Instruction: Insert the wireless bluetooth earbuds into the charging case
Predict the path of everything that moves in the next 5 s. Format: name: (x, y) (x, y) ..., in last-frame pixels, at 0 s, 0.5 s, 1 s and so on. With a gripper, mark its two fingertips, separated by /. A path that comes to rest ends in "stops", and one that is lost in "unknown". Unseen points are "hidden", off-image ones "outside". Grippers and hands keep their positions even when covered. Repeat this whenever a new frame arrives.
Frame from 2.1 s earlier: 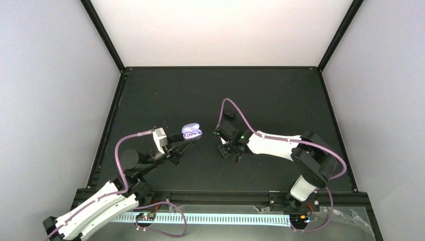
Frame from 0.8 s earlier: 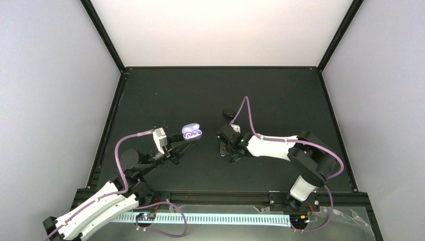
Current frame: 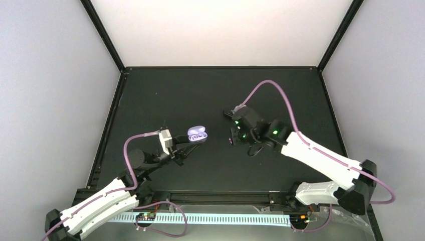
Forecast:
lavender charging case: (197, 134) (214, 136) (224, 136) stops
left gripper: (199, 136)/(201, 143) (215, 137)/(218, 145) (225, 137)/(228, 145) stops
right gripper: (230, 138)/(232, 143) (236, 139)/(239, 144) (237, 140)/(240, 143) (232, 137)/(235, 140) (231, 135)/(233, 137) (230, 133)/(232, 135) (230, 133)/(232, 135) (230, 133)/(232, 135) (230, 132)/(232, 134) (230, 131)/(232, 133) (233, 126)/(236, 128)

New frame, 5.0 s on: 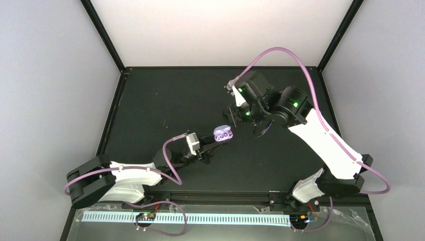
lavender charging case: (223, 134) (217, 135) (221, 142) (219, 144) (218, 144) (218, 145) (218, 145) (219, 148) (219, 151) stops
purple earbud: (228, 135) (222, 137) (226, 145) (224, 146) (223, 146) (223, 147) (224, 148) (224, 151) (223, 154) stops
left gripper: (224, 135)/(226, 142) (219, 137)/(221, 145) (222, 144)/(222, 152) (221, 145)/(221, 154) (220, 145)/(220, 154) (220, 146)/(220, 155) (220, 146)/(220, 155) (221, 149)/(220, 158) (221, 151)/(220, 161) stops
right gripper: (232, 126)/(236, 128) (237, 135)/(238, 138) (237, 151)/(238, 154) (227, 150)/(227, 152) (226, 149)/(226, 151) (226, 149)/(226, 151) (227, 151)/(227, 153) (226, 153)/(226, 157) (225, 155)/(225, 160) (225, 158)/(226, 161) (223, 159)/(224, 162)

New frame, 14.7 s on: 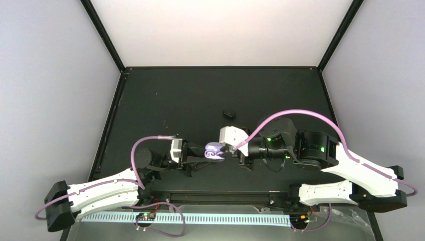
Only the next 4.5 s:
lavender charging case: (215, 152) (216, 151) (215, 151) (215, 152) (216, 153) (213, 155) (213, 158) (209, 142) (206, 129) (208, 130)
left gripper: (217, 153)/(216, 162) (217, 153)/(216, 161) (217, 152)/(216, 161) (217, 153)/(216, 162) (218, 154)/(216, 163) (216, 156)/(214, 165) (215, 156)/(214, 166) (209, 139)/(212, 147) (205, 125)/(210, 133) (210, 123)/(214, 132)
right gripper: (216, 154)/(218, 156) (223, 153)/(224, 156) (222, 147)/(222, 150) (220, 149)/(221, 151) (224, 140)/(224, 142) (224, 141)/(225, 143) (221, 147)/(222, 149) (230, 141)/(232, 145) (240, 136)/(244, 141) (243, 132)/(248, 140)

